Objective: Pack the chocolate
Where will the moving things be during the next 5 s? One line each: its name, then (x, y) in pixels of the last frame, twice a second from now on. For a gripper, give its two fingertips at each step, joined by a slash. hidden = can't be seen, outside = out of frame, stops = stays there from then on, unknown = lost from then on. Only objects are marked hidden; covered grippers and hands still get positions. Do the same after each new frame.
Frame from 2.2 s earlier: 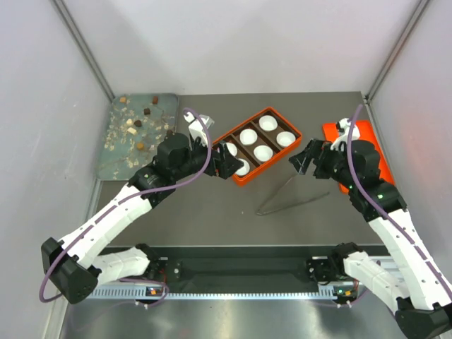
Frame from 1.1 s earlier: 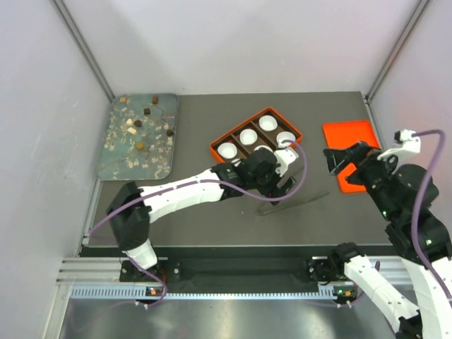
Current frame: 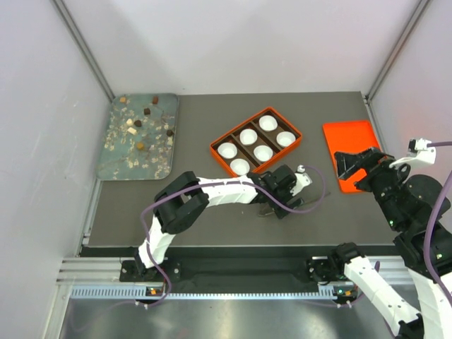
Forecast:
metal tongs: (290, 196) (290, 196) (289, 199) (287, 190) (276, 174) (210, 159) (152, 147) (141, 153) (141, 155) (140, 153) (147, 144)
robot's left gripper: (276, 196)/(287, 213) (277, 193)/(288, 210) (279, 196)/(288, 208) (273, 190)/(283, 201) (264, 173)/(275, 181) (203, 144)/(214, 146) (145, 151)/(155, 148) (137, 159)/(146, 155) (139, 160)/(147, 156) (140, 162)/(147, 159) (140, 146)/(146, 144)
robot's right gripper: (338, 152)/(364, 159) (337, 153)/(363, 160) (337, 154)/(363, 161) (336, 155)/(361, 162) (326, 161)/(350, 168) (316, 168)/(340, 174) (312, 172)/(336, 176) stops

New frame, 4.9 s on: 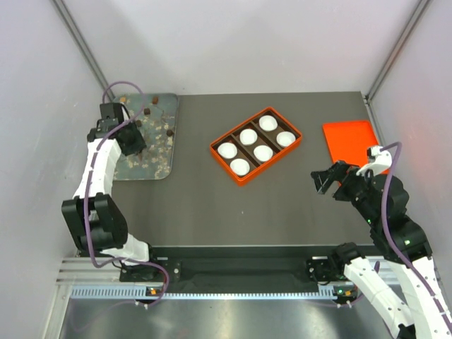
metal tongs: (139, 146) (180, 136) (207, 147) (214, 157) (215, 157) (215, 157) (215, 150) (196, 135) (152, 132) (136, 138) (137, 140)
round caramel chocolate: hidden (189, 124) (220, 135) (227, 148) (226, 149) stops
robot's left gripper: (139, 150)/(145, 147) (175, 142)/(181, 141) (206, 152)/(213, 153) (209, 162)/(215, 163) (210, 161)/(216, 162) (209, 160)/(216, 162) (208, 159)/(217, 161) (203, 135)/(212, 136) (143, 139)/(151, 136) (133, 144)/(141, 140) (136, 149)/(144, 144)

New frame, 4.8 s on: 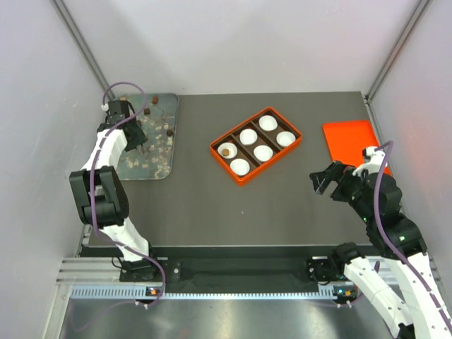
metal tongs: (137, 140) (137, 142) (137, 144) (138, 145) (157, 143) (200, 143) (224, 158) (225, 169) (224, 174) stops
rectangular white chocolate: hidden hidden hidden hidden (174, 127) (212, 125) (242, 140) (241, 154) (239, 162) (239, 164) (240, 166)
robot's left gripper: (135, 147)/(143, 143) (134, 149)/(141, 145) (136, 149)/(142, 145) (143, 151)/(148, 147) (149, 148)/(154, 145) (198, 149)/(203, 149) (220, 162)/(226, 163) (221, 173)/(226, 175) (219, 179)/(225, 181) stops

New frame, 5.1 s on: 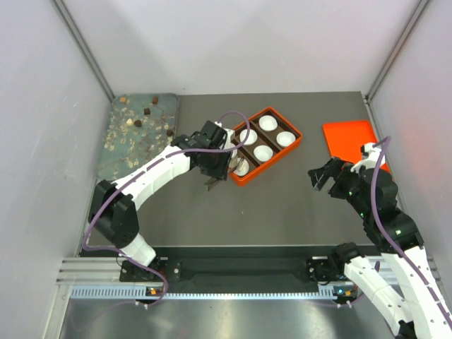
metal tongs: (226, 173) (221, 151) (149, 129) (157, 133) (161, 142) (162, 146) (160, 145) (160, 146) (158, 143) (158, 139) (213, 134)
round dark chocolate: (169, 132) hidden (169, 132) (169, 132) (169, 132) (168, 132) hidden hidden hidden hidden (244, 115)
robot's left gripper: (218, 177)/(226, 180) (213, 154)/(222, 156) (146, 129)/(156, 125) (153, 136)/(162, 133) (159, 148)/(168, 145) (159, 151)/(167, 149) (156, 150)/(164, 148) (157, 153)/(165, 152) (156, 152)/(162, 150) (156, 145)/(162, 143) (214, 136)/(220, 136)

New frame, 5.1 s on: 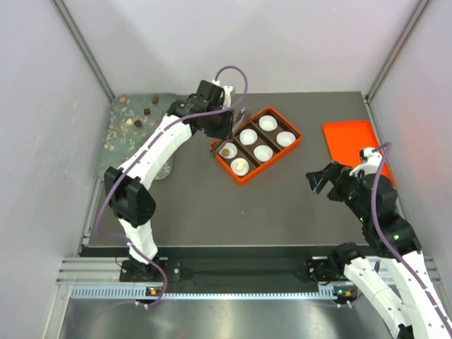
metal tongs: (230, 132) (235, 139) (237, 142) (237, 143) (236, 142) (222, 128) (170, 116) (143, 134) stops
round dark chocolate: (244, 115) (248, 124) (249, 130) (247, 135) (246, 141) stops
robot's left gripper: (224, 137)/(231, 138) (231, 147)/(237, 148) (230, 147)/(237, 149) (229, 149)/(237, 151) (229, 147)/(237, 149) (222, 132)/(231, 134) (163, 125)/(172, 124) (140, 141)/(148, 138) (140, 139)/(147, 136) stops

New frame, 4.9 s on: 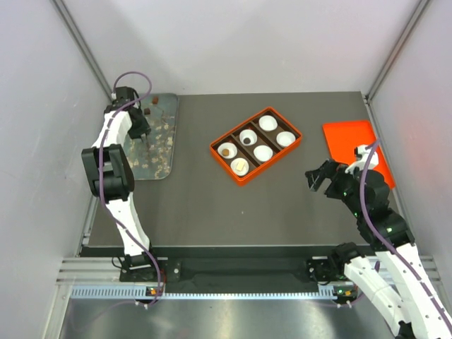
metal tongs: (142, 133) (146, 137) (179, 127) (241, 146) (253, 156) (253, 157) (252, 159) (251, 160) (249, 143) (170, 121) (138, 127)
dark brown chocolate: hidden hidden (186, 111) (256, 131) (268, 142) (268, 143) (265, 148) (262, 156) stops
robot's left gripper: (141, 137)/(148, 134) (148, 144)/(153, 141) (177, 134)/(183, 132) (238, 148)/(245, 149) (247, 161)/(253, 163) (245, 160)/(252, 162) (244, 163)/(251, 166) (243, 163)/(252, 166) (242, 147)/(251, 150) (174, 125)/(183, 124) (136, 131)/(145, 127)

